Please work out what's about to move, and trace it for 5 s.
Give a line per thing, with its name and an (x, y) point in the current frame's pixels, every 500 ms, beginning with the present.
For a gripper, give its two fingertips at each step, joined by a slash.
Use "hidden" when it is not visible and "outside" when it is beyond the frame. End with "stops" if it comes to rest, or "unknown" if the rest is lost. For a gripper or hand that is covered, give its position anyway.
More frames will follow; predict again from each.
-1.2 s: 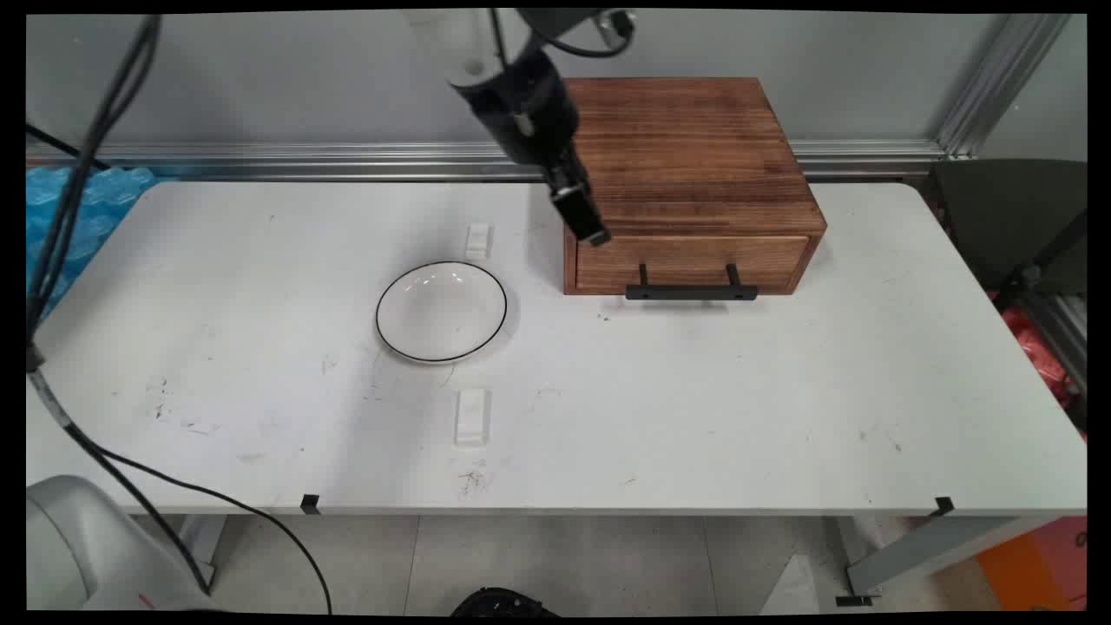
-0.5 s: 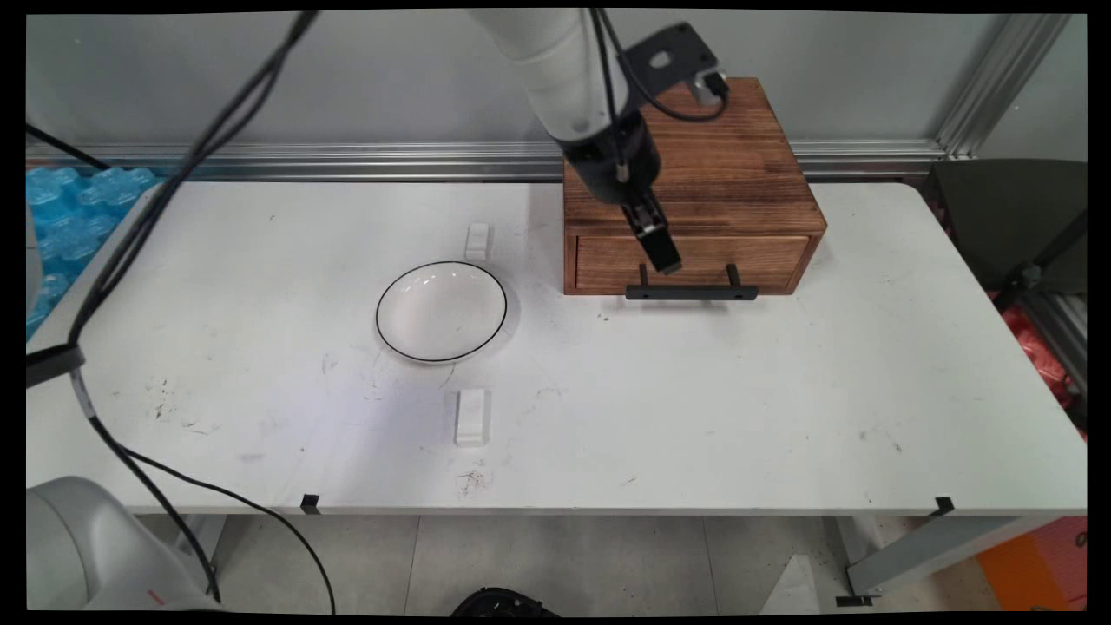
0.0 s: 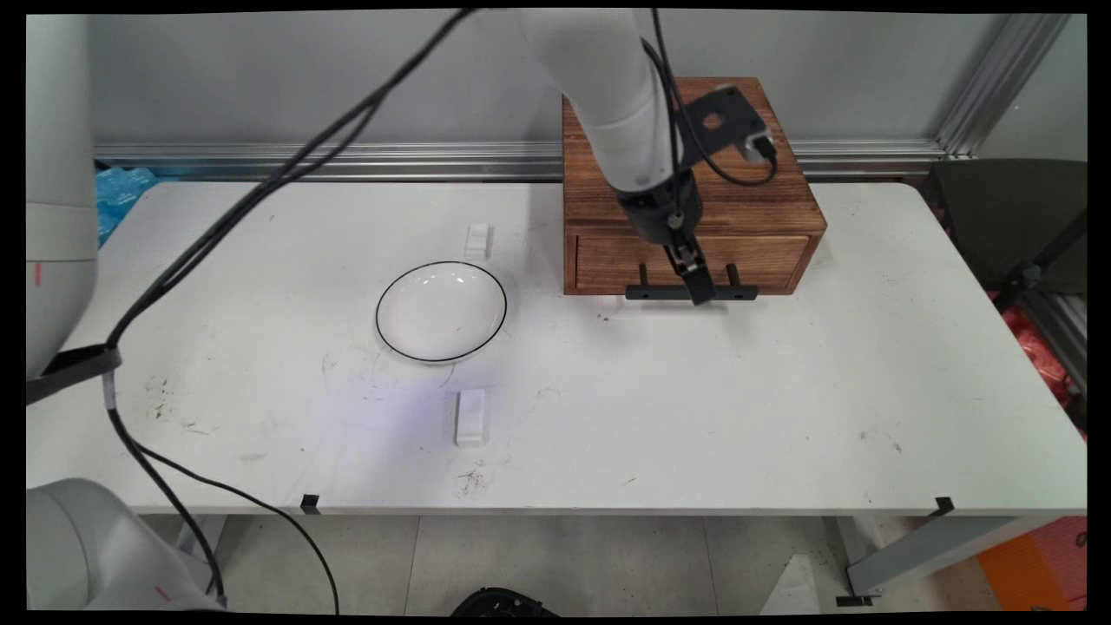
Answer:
wooden drawer with black handle: (680, 215) (680, 215) (680, 215) (680, 215) (682, 223) (686, 239) (690, 257) (694, 275) (697, 291) (699, 306) (703, 323)
black robot gripper: (705, 300)/(686, 262) (716, 321)/(695, 276) (718, 339)/(698, 288) (713, 349)/(694, 294) (712, 364)/(693, 306) (715, 388)/(696, 326) (718, 418)/(699, 349) (720, 449)/(701, 373) (720, 477)/(700, 395) (719, 505)/(700, 417) (728, 533)/(707, 438)

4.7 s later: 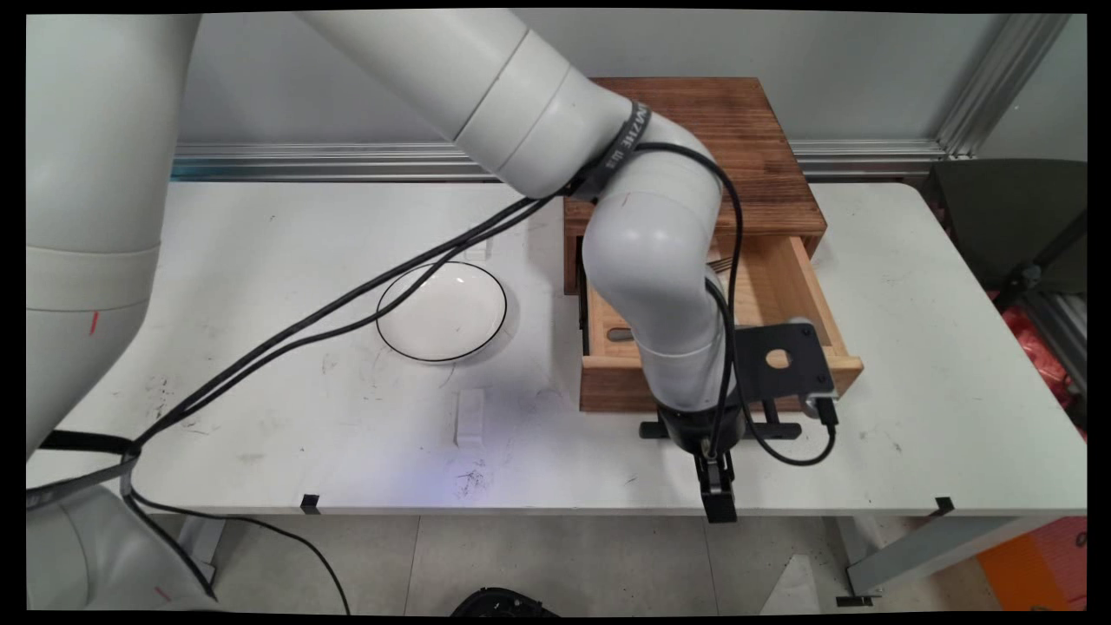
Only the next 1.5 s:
wooden drawer with black handle: (701, 314) (704, 330) (708, 347) (710, 359)
black robot gripper: (722, 519)/(703, 427) (733, 547)/(711, 449) (743, 579)/(721, 474) (750, 601)/(727, 491)

